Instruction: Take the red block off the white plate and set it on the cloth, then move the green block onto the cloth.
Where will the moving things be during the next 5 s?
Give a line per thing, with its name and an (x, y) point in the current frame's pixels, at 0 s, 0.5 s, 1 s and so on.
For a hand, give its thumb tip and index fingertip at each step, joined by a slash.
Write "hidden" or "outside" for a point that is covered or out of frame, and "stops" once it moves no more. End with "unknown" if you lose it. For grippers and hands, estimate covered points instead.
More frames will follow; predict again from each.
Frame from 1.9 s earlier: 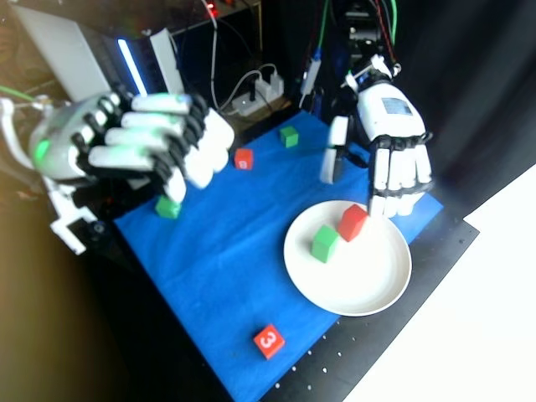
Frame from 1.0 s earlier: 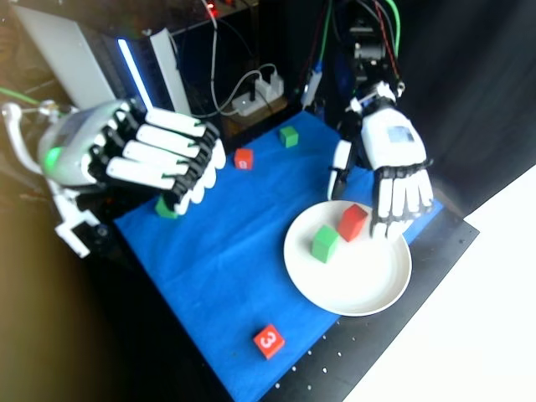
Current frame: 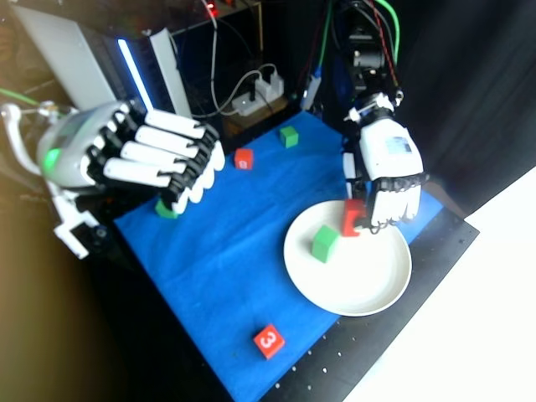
red rectangular block: (353, 218) (355, 203) (328, 167) (308, 153) (297, 160) (291, 182) stops
left robot hand: (167, 163)/(219, 167) (167, 163)/(219, 168) (166, 164)/(214, 166) (166, 164)/(214, 164) (165, 164)/(212, 165) (174, 167)/(223, 168) (212, 182)/(264, 189) (255, 198)/(305, 208) (298, 210)/(341, 220) (310, 216)/(346, 229) (311, 222)/(340, 234)
right robot hand: (352, 203)/(358, 227) (353, 188)/(363, 213) (328, 149)/(333, 171) (310, 134)/(312, 156) (297, 138)/(301, 161) (287, 143)/(309, 167) (308, 129)/(340, 144) (324, 117)/(363, 125) (327, 113)/(365, 117) stops

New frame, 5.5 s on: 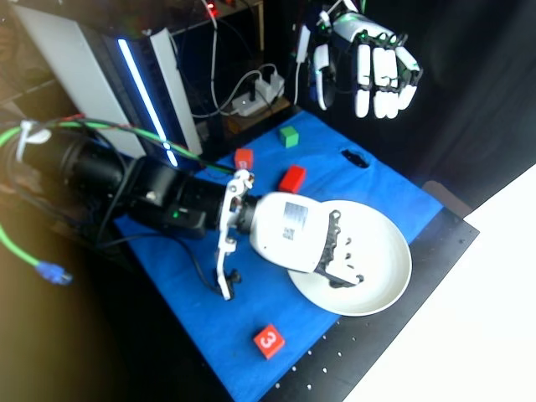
green rectangular block: hidden hidden hidden hidden (320, 230) (320, 229) (314, 243) hidden (253, 227) (226, 212) (217, 212)
left robot hand: (312, 228)/(334, 240) (312, 227)/(340, 240) (314, 222)/(346, 233) (315, 219)/(341, 228) (313, 216)/(334, 223) (312, 214)/(331, 221) (304, 225)/(325, 234) (275, 222)/(299, 230) (236, 210)/(262, 213) (210, 197)/(235, 199) (203, 199)/(225, 202)

